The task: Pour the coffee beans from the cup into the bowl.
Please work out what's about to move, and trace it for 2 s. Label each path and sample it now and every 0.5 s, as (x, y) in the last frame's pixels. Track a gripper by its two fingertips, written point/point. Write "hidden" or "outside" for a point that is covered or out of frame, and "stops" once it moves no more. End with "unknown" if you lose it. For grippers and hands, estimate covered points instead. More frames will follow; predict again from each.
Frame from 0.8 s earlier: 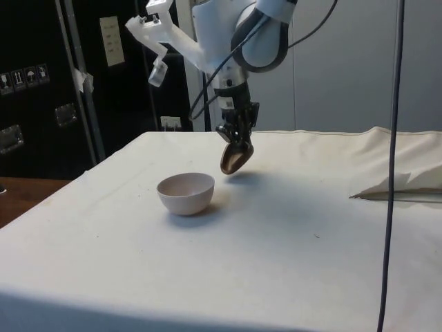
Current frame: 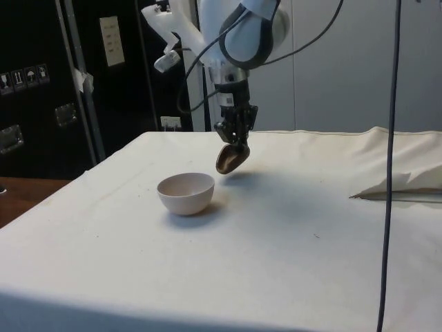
small brown cup: (233, 158) (231, 158) (233, 165) (234, 168) (235, 171)
black robot gripper: (238, 153)/(242, 150) (237, 154)/(240, 151) (238, 160)/(242, 157) (231, 156)/(245, 150) (225, 153)/(247, 144)

